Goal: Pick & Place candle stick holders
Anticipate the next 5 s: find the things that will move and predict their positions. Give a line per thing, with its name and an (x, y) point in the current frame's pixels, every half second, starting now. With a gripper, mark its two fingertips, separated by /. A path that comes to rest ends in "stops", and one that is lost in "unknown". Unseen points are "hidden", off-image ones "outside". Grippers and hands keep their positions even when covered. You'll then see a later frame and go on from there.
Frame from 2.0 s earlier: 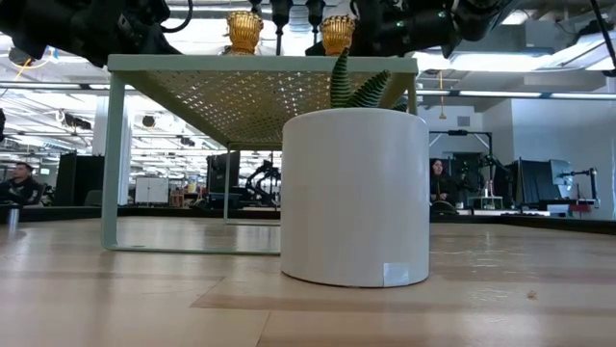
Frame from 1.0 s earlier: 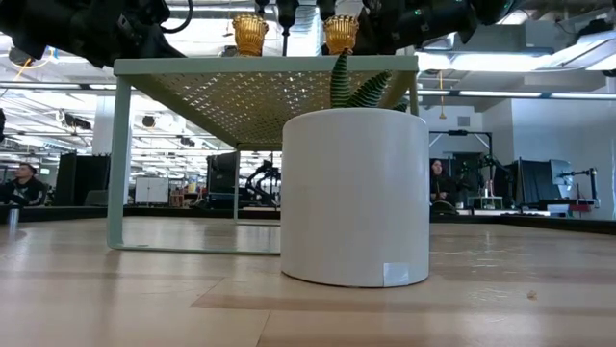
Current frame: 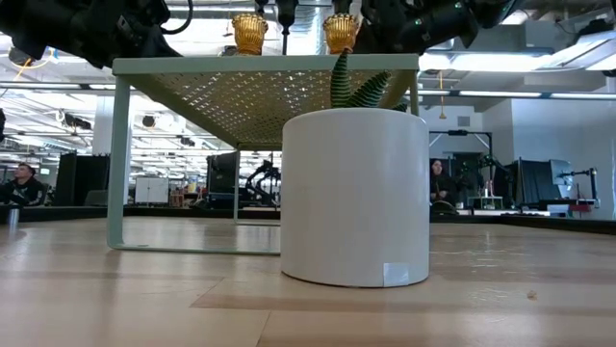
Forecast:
robot's left gripper: (207, 78)/(207, 78) (207, 79)/(207, 79) (212, 55)/(212, 55) (240, 17)/(240, 17) (272, 39)/(272, 39) (271, 41)/(271, 39) (274, 54)/(276, 51) (253, 4)/(255, 3) outside outside (276, 31)/(279, 29)
robot's right gripper: (326, 64)/(326, 69) (354, 49)/(353, 63) (395, 17)/(390, 32) (395, 25)/(393, 29) (402, 51)/(402, 51) (410, 71)/(410, 71) (407, 67)/(407, 67) (407, 67)/(407, 67) (410, 71)/(410, 71) (412, 74)/(412, 74) (414, 75)/(414, 75)

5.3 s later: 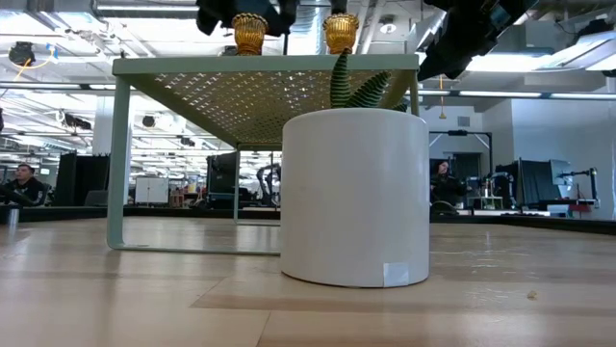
black metal candlestick holder: (287, 29) (287, 29) (287, 29) (288, 29) (290, 29) (302, 28) stops
robot's left gripper: (279, 31)/(282, 29) (281, 35)/(287, 29) (279, 33)/(285, 27) (281, 44)/(288, 39) (286, 43)/(291, 38) (301, 33)/(301, 33) (284, 39)/(284, 39) (227, 36)/(227, 36) (199, 63)/(199, 63) (192, 77)/(192, 77) (194, 74)/(194, 74)
robot's right gripper: (416, 77)/(416, 77) (416, 77)/(416, 77) (417, 79)/(417, 79) (417, 79)/(417, 79) (417, 79)/(417, 79) (417, 80)/(417, 80) (419, 81)/(419, 81) (389, 53)/(389, 53) (360, 85)/(360, 85) (351, 42)/(351, 42) (317, 16)/(317, 16)

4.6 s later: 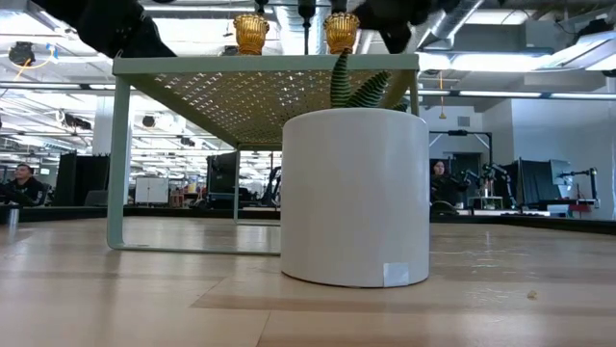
amber glass candlestick holder: (341, 40) (341, 40) (341, 40) (341, 40) (345, 37) (352, 32) stops
black metal candlestick holder: (306, 28) (306, 28) (306, 28) (306, 28) (306, 28) (304, 28) (300, 28) (295, 28) stops
black metal candlestick holder: (339, 29) (339, 29) (339, 29) (339, 29) (336, 29) (331, 29) stops
robot's right gripper: (346, 25)/(346, 25) (317, 16)/(317, 16) (318, 29)/(321, 37) (308, 24)/(314, 39) (292, 33)/(297, 42) (290, 24)/(291, 27) (285, 17)/(287, 21) (285, 18)/(287, 22) (278, 32)/(281, 36) (279, 31)/(282, 36) (283, 34)/(286, 39)

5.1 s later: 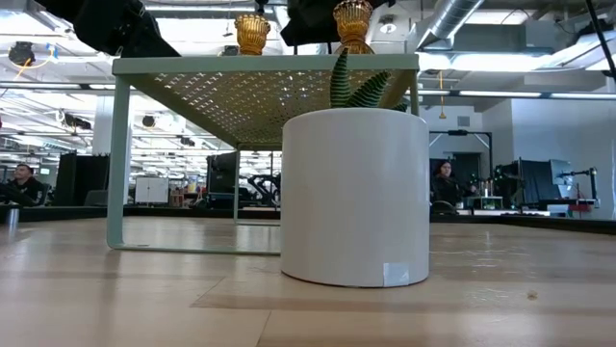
robot's left gripper: (193, 71)/(193, 71) (193, 71)/(193, 71) (193, 71)/(193, 71) (193, 71)/(193, 71) (175, 70)/(175, 70) (161, 36)/(161, 36) (178, 22)/(178, 22) (179, 22)/(179, 22) (179, 22)/(179, 22) (87, 32)/(87, 32) outside
robot's right gripper: (284, 37)/(287, 41) (281, 32)/(288, 44) outside/(308, 10) outside (410, 11)/(408, 16) outside (338, 22)/(338, 22) (340, 35)/(340, 35) (340, 28)/(340, 28) (383, 19)/(383, 19) (359, 0)/(359, 0)

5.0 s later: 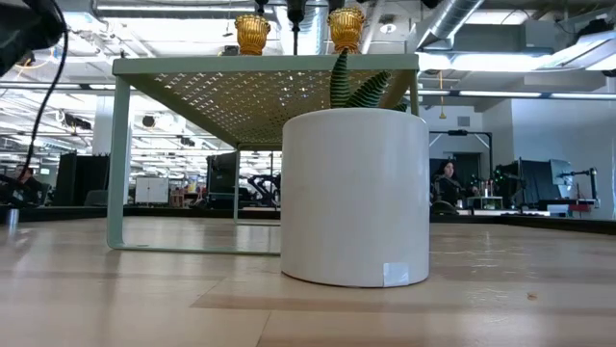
robot's right gripper: (359, 0)/(359, 0) outside outside outside outside outside outside outside outside outside outside

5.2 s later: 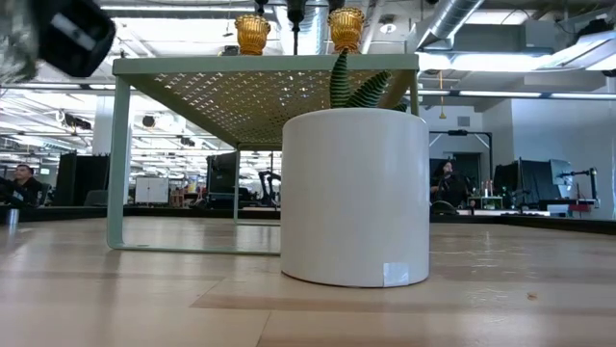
clear ribbed glass candlestick holder: (10, 40) (123, 13) (244, 19) (273, 23) stops
robot's left gripper: outside outside outside (308, 9)/outside (307, 12)/outside outside outside outside outside outside outside
robot's right gripper: outside (421, 18)/(421, 18) (457, 4)/(457, 4) (482, 72)/(482, 72) (483, 65)/(483, 65) (483, 66)/(483, 66) (473, 36)/(473, 36) (472, 33)/(472, 33) outside outside outside

